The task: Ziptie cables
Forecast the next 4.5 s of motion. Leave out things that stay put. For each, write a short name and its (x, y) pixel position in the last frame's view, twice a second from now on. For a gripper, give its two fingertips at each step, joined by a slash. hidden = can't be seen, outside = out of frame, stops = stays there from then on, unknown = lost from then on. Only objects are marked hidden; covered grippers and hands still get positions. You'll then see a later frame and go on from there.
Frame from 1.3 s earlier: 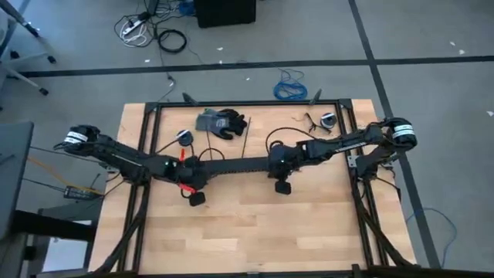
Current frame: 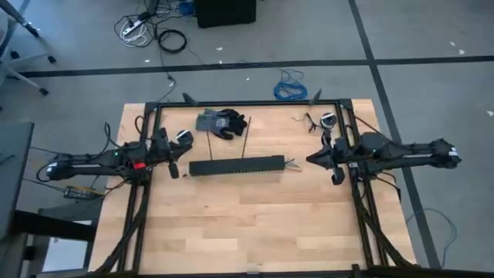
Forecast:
left gripper: (192, 148)/(192, 145) (192, 154)/(192, 151) (192, 160)/(192, 158) (192, 166)/(192, 164) (197, 161)/(197, 160) stops
right gripper: (306, 158)/(306, 160) (304, 162)/(304, 164) (303, 166)/(303, 168) (301, 170)/(301, 172) stops

